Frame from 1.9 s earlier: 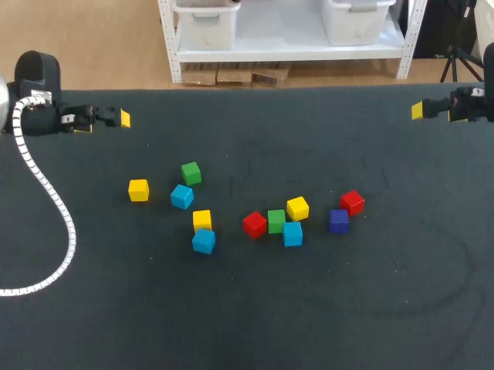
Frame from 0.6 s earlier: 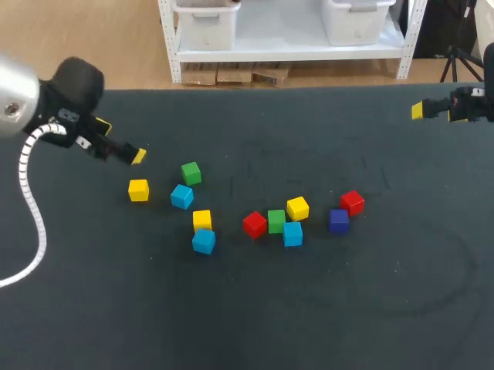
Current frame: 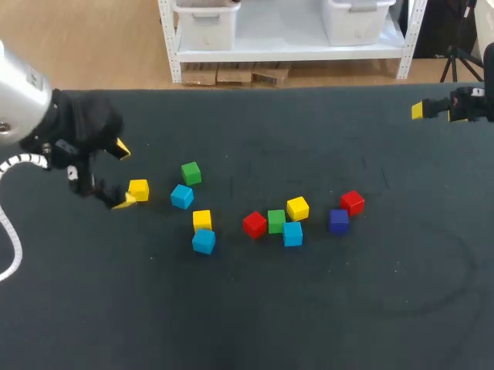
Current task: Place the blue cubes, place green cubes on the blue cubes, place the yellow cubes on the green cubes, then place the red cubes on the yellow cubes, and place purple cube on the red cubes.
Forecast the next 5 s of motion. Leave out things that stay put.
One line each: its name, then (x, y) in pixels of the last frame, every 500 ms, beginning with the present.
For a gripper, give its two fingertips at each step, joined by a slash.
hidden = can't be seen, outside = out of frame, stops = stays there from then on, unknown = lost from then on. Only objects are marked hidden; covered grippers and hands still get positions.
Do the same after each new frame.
light blue cube: (204, 241) (204, 241) (204, 241) (204, 241) (204, 241) (204, 241) (204, 241) (204, 241) (204, 242) (207, 238) (217, 213)
yellow cube: (202, 221) (202, 221) (202, 221) (202, 221) (203, 221) (207, 220) (224, 220) (235, 220) stops
robot's left gripper: (124, 156)/(130, 200) (132, 170)/(115, 216) (145, 180)/(115, 220) (168, 200)/(143, 240) (177, 223)/(153, 262) (194, 220)/(168, 256) (211, 218)/(185, 253) (213, 226)/(189, 263) (208, 229)/(196, 249) (207, 233)/(200, 245) (209, 193)/(203, 206)

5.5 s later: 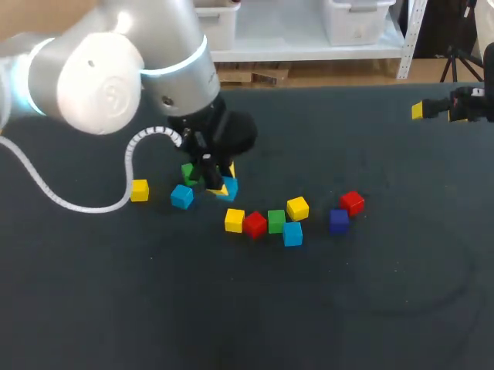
light blue cube: (227, 189) (248, 183) (255, 187) stops
robot's left gripper: (230, 178)/(224, 191) (251, 172)/(248, 184) (257, 177)/(255, 188) (258, 180)/(257, 191) (257, 180)/(256, 191) (255, 179)/(255, 189) (256, 181)/(255, 191) (255, 180)/(254, 191) (255, 180)/(254, 191) (255, 174)/(253, 197) (248, 160)/(235, 192)

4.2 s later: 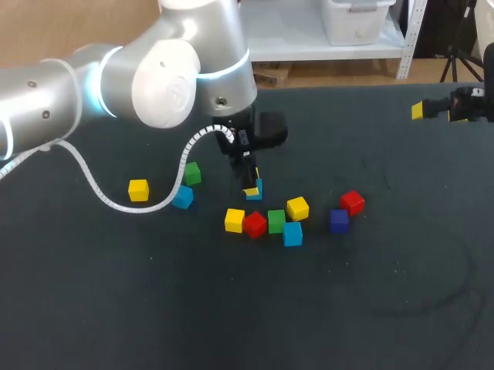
light blue cube: (182, 197) (182, 197) (182, 197) (182, 197) (182, 197) (187, 193) (193, 188) (199, 183) (211, 183) (225, 185) (233, 187)
robot's left gripper: (254, 181)/(254, 192) (254, 166)/(251, 197) (233, 164)/(217, 196) (205, 176)/(183, 208) (188, 183)/(165, 214) (187, 182)/(168, 208) (185, 187)/(178, 197) (195, 174)/(190, 186) (217, 173)/(214, 184) (230, 175)/(229, 186) (232, 178)/(231, 190)

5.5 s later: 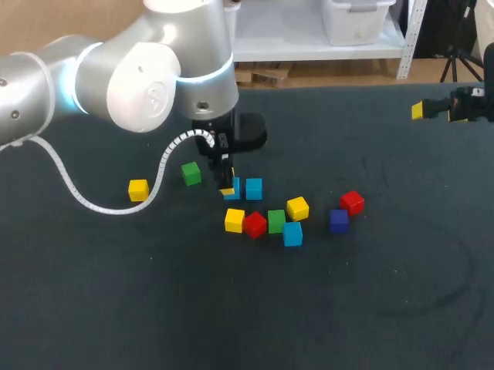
robot's left gripper: (230, 180)/(229, 191) (228, 180)/(227, 191) (228, 181)/(227, 192) (227, 181)/(227, 192) (228, 181)/(227, 192) (226, 180)/(226, 191) (228, 180)/(227, 193) (228, 180)/(227, 192) (229, 178)/(229, 195) (228, 155)/(219, 189) (192, 152)/(179, 188)

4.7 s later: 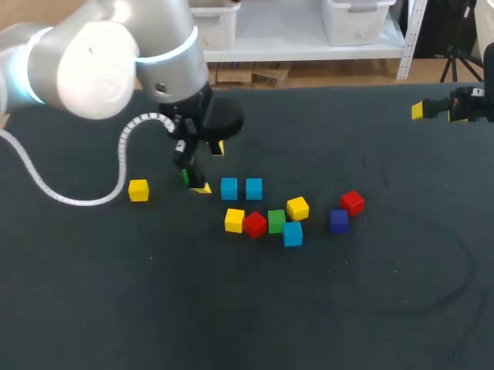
robot's left gripper: (217, 154)/(205, 189) (176, 151)/(162, 188) (155, 152)/(139, 190) (156, 149)/(137, 187) stops
robot's right gripper: (416, 115)/(450, 118) (416, 115)/(450, 118) (416, 115)/(450, 118) (416, 115)/(450, 118) (416, 115)/(450, 118) (408, 108)/(442, 103) (395, 135)/(421, 107) (407, 161)/(417, 117) (418, 167)/(406, 118) (380, 202)/(354, 164) (338, 232)/(316, 195)

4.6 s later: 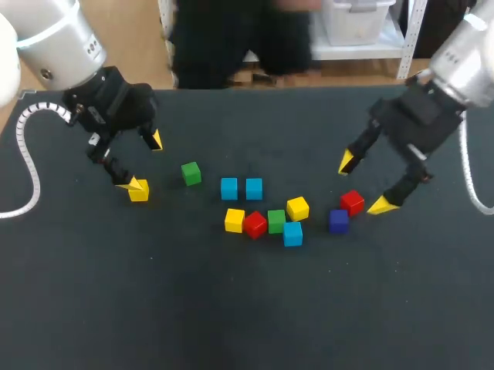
light blue cube: (293, 234) (293, 234) (293, 234) (292, 234) (291, 235) (291, 235) (290, 236) (293, 231) (300, 202) (297, 177) (288, 180)
robot's right gripper: (371, 210)/(344, 173) (333, 238)/(312, 200) (317, 258)/(299, 219) (316, 261)/(301, 223) (308, 255)/(290, 217) (301, 252)/(282, 219) (298, 240)/(290, 225) (299, 241)/(292, 229) (310, 202)/(305, 190) (304, 177)/(300, 166) (294, 183)/(291, 172)

